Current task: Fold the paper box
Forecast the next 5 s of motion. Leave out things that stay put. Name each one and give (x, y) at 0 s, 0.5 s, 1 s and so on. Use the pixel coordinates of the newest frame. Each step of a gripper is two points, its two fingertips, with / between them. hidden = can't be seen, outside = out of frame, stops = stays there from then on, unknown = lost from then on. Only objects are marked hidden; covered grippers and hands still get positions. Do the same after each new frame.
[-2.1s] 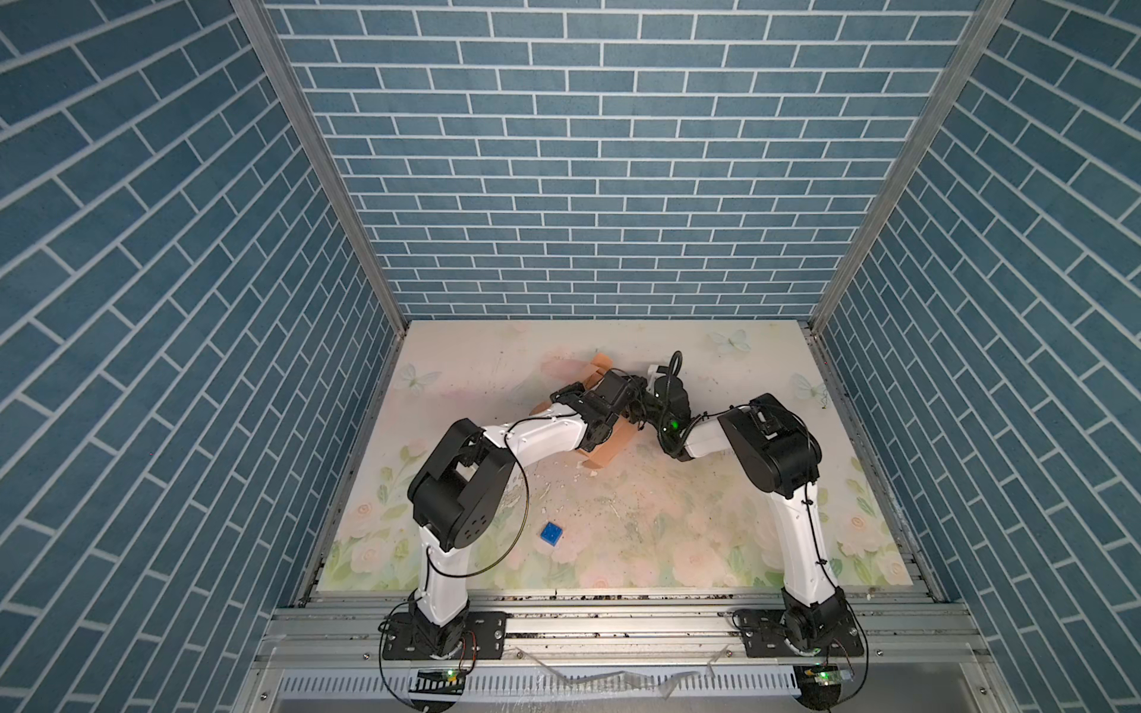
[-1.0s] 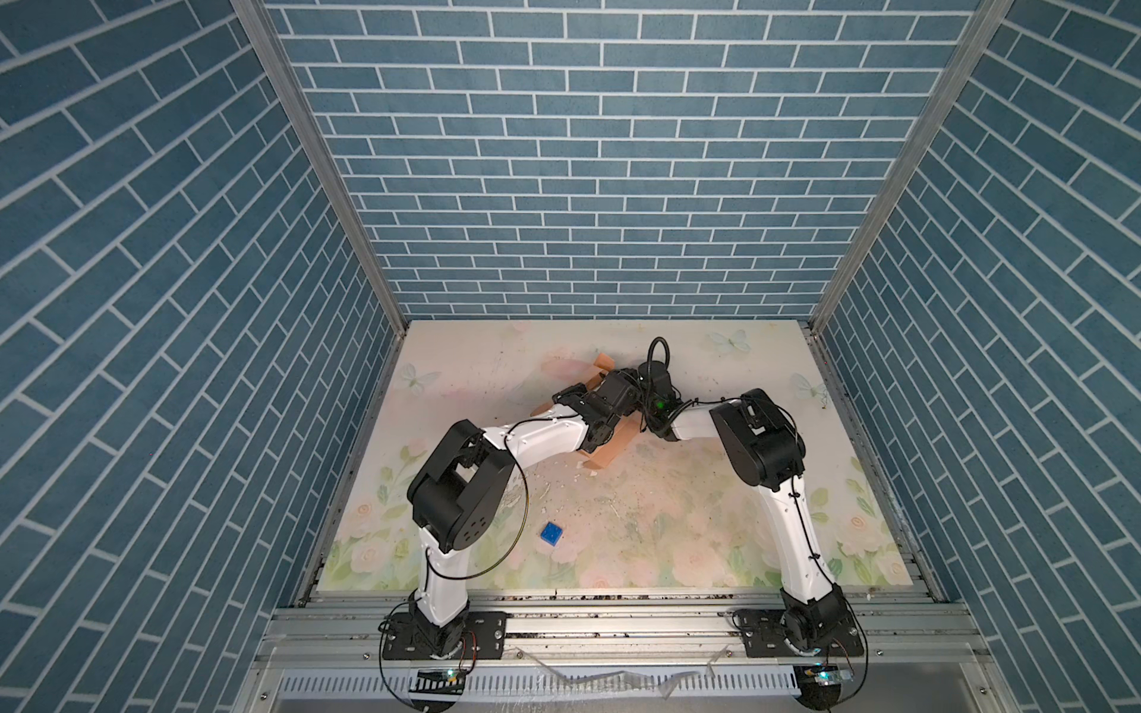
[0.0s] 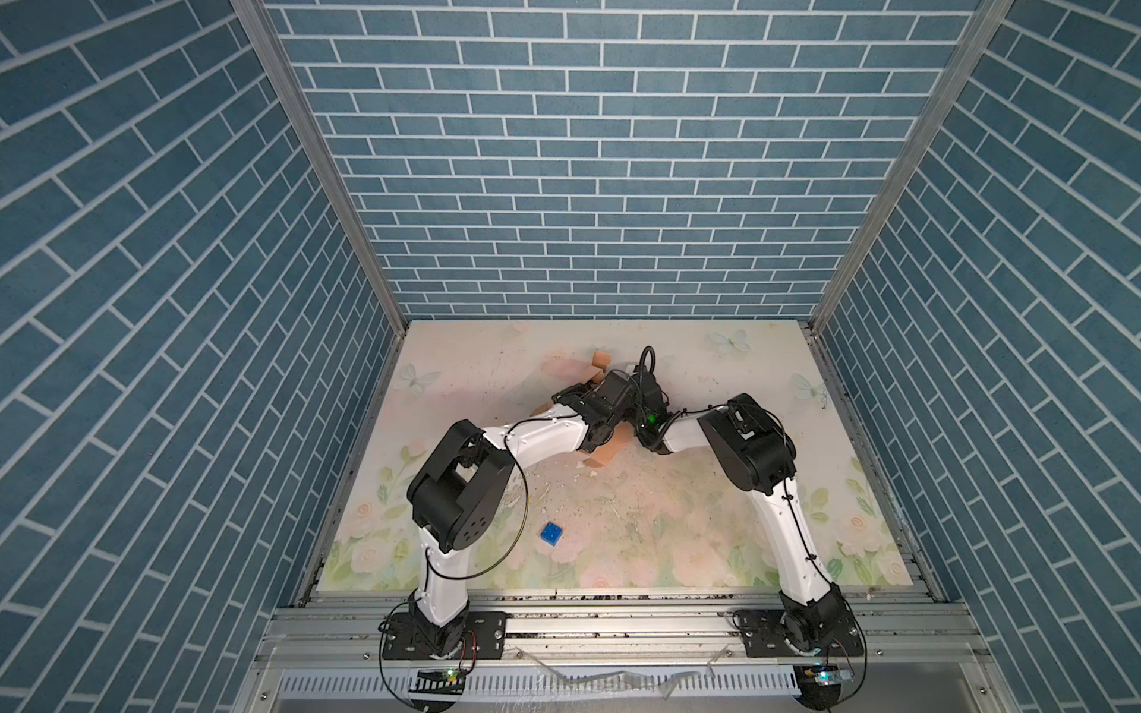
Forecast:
robot's right gripper: (585, 383)/(589, 392) (601, 391)/(606, 399) (639, 370)/(643, 378) (632, 351)/(638, 358) (624, 360)/(630, 362) (601, 365)/(609, 365) (609, 374)/(618, 374) (608, 360)/(615, 359) (600, 362)/(605, 361) (608, 366)/(608, 365) (616, 367)/(616, 367)

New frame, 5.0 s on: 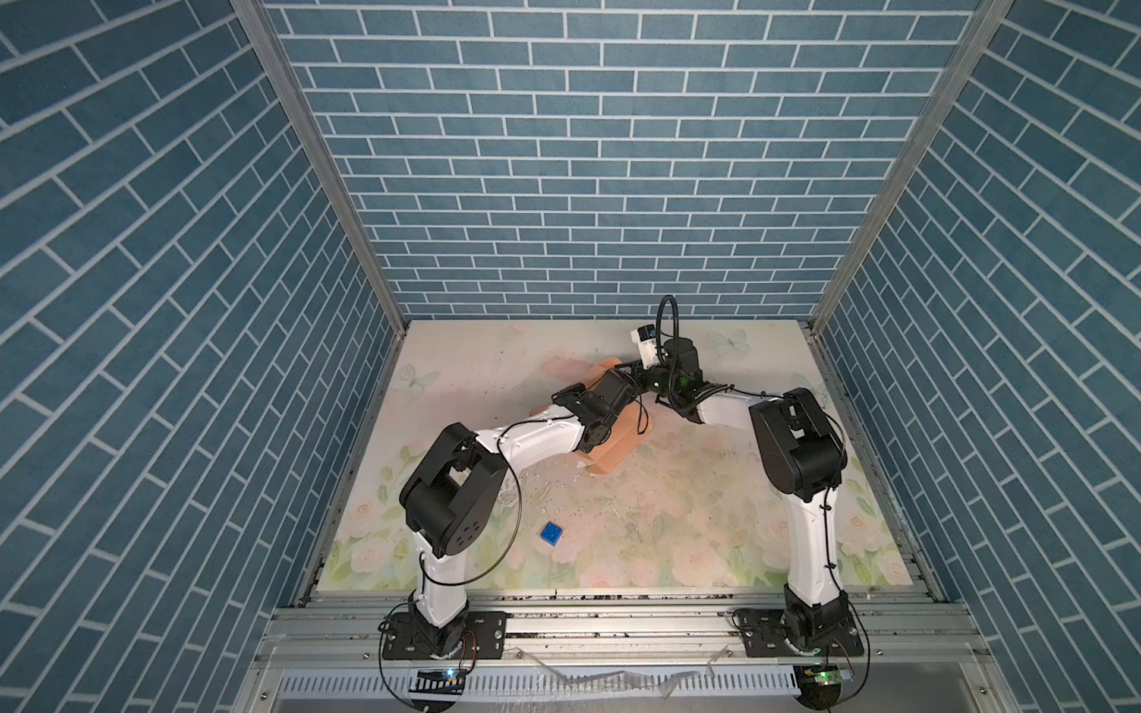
orange paper box: (594, 419) (594, 420) (595, 421) (597, 424) (599, 426) (600, 430) (602, 436) stops
robot's right gripper: (616, 367)/(616, 367) (617, 369)/(618, 369) (616, 367)/(616, 367) (615, 371)/(615, 371) (618, 375)/(618, 375) (619, 391)/(619, 391) (614, 393)/(620, 394) (639, 384)/(648, 382) (649, 378)/(655, 375) (635, 396)/(641, 394) (622, 411)/(627, 407)

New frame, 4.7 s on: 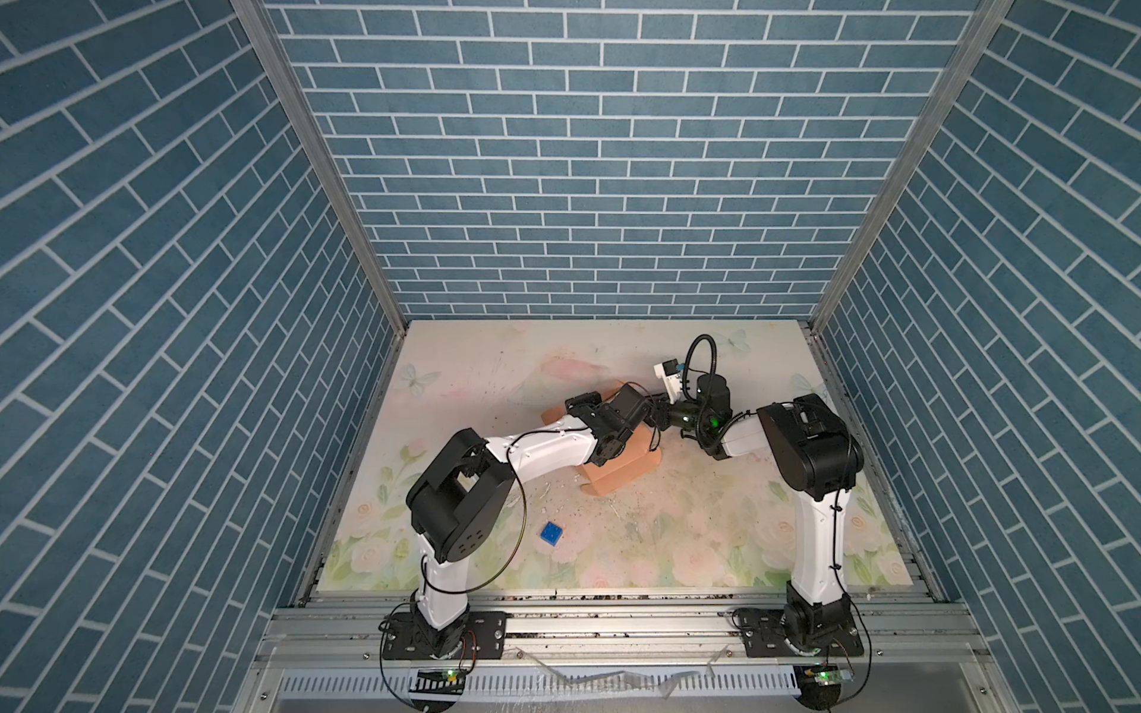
robot's right gripper: (628, 404)/(633, 401) (619, 415)/(625, 410) (614, 416)/(623, 409) (610, 412)/(620, 405) (614, 411)/(624, 404) (608, 403)/(616, 398) (609, 403)/(619, 397) (607, 406)/(619, 398) (611, 397)/(619, 393) (604, 393)/(619, 385) (606, 388)/(614, 384)

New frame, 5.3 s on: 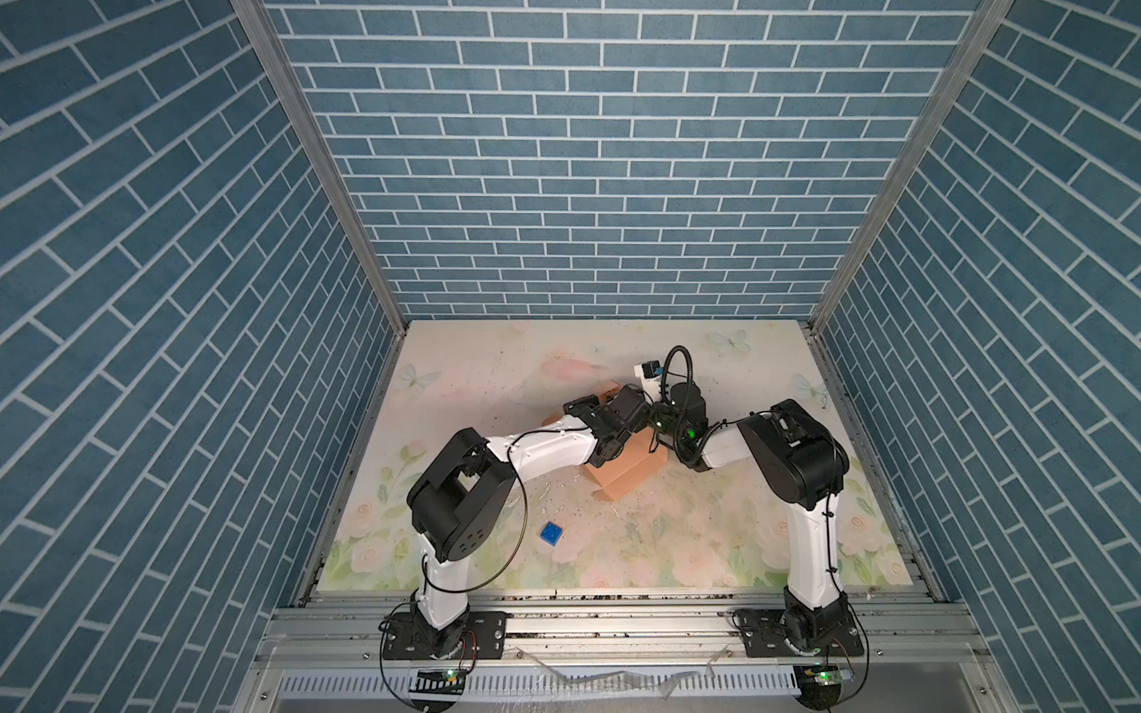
orange paper box: (611, 442) (611, 444) (611, 446) (606, 447) (623, 459) (655, 477) (669, 477) stops
robot's left gripper: (574, 409)/(574, 410) (574, 409)/(574, 410) (573, 408)/(574, 410) (572, 375)/(587, 399) (537, 355)/(567, 374) (549, 370)/(579, 385) (558, 380)/(588, 392) (560, 424)/(590, 429) (564, 446)/(593, 450) (576, 445)/(604, 450) (581, 465)/(608, 472)
robot's right gripper: (606, 399)/(618, 393) (607, 403)/(616, 399) (613, 400)/(613, 400) (612, 398)/(612, 398) (642, 405)/(642, 405) (677, 441)/(678, 441) (698, 437)/(699, 437) (701, 429)/(702, 429) (695, 433)/(696, 433) stops

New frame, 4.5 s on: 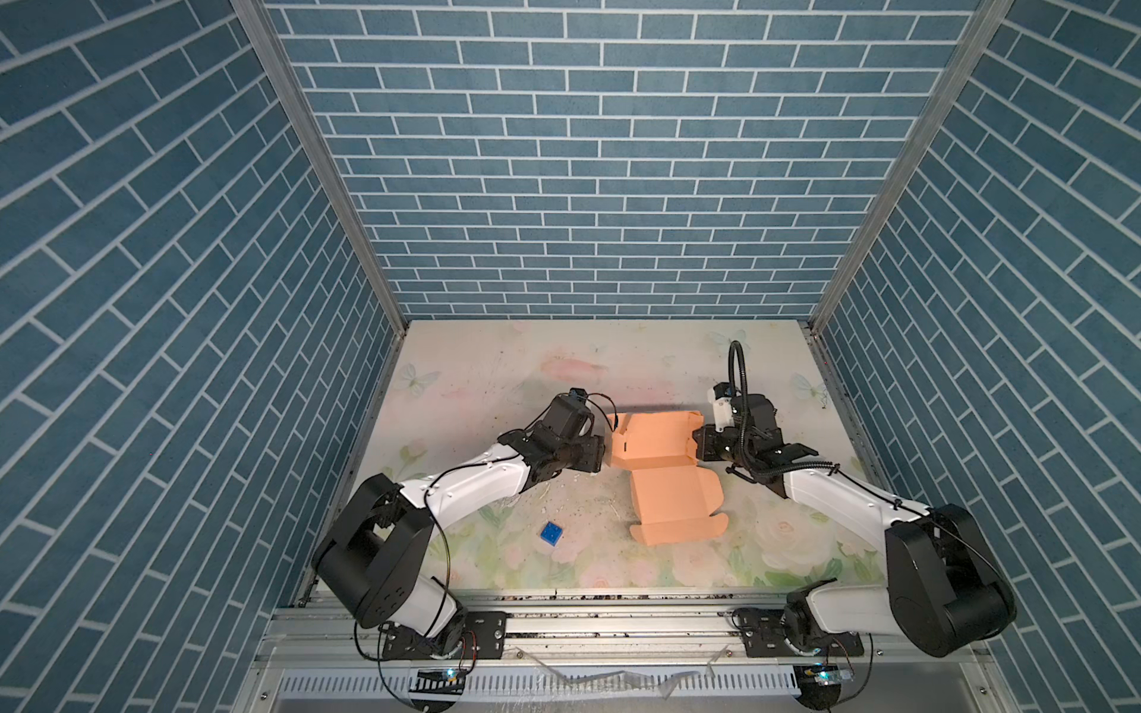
robot's left gripper: (576, 445)/(604, 450) (581, 465)/(608, 472) (584, 478)/(613, 478) (585, 463)/(614, 459) (594, 457)/(622, 452) (603, 456)/(631, 452) (598, 454)/(627, 451) (576, 441)/(604, 441) (557, 443)/(585, 441) (591, 433)/(617, 433) (597, 440)/(623, 442)

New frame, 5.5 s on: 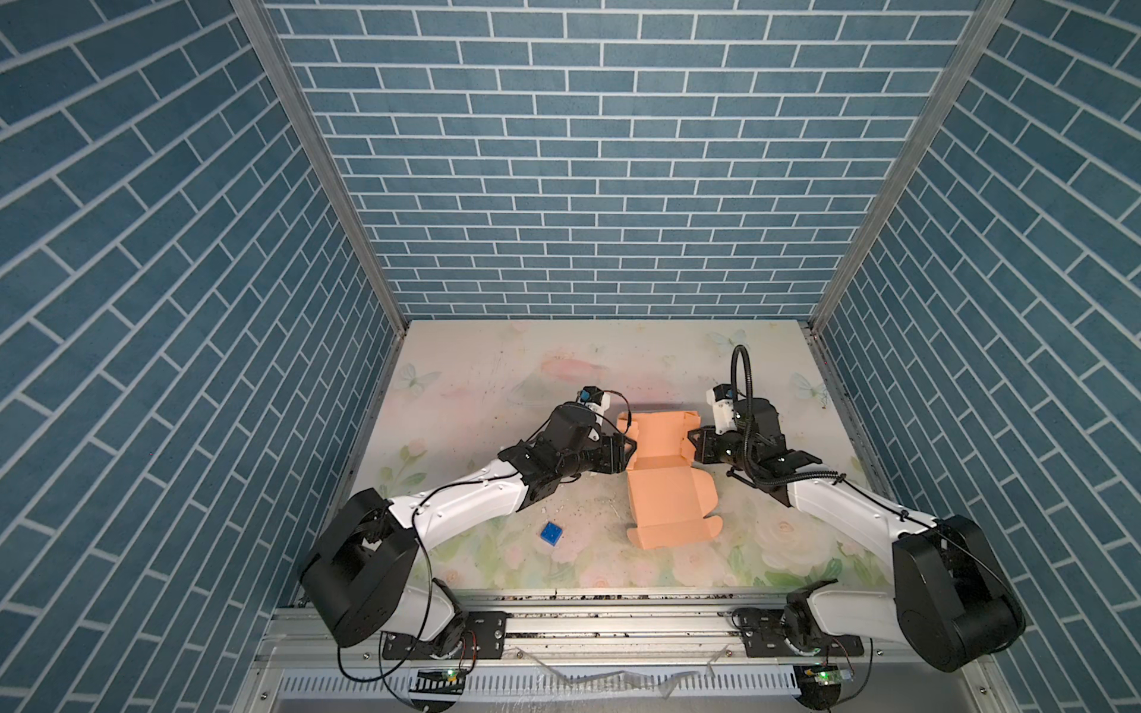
robot's left gripper: (612, 444)/(636, 446) (624, 448)/(647, 452) (636, 449)/(659, 453) (626, 450)/(651, 453) (628, 451)/(655, 455) (618, 457)/(649, 461) (627, 445)/(661, 455) (564, 434)/(591, 435) (597, 441)/(617, 444) (615, 442)/(630, 446) (628, 445)/(643, 449)

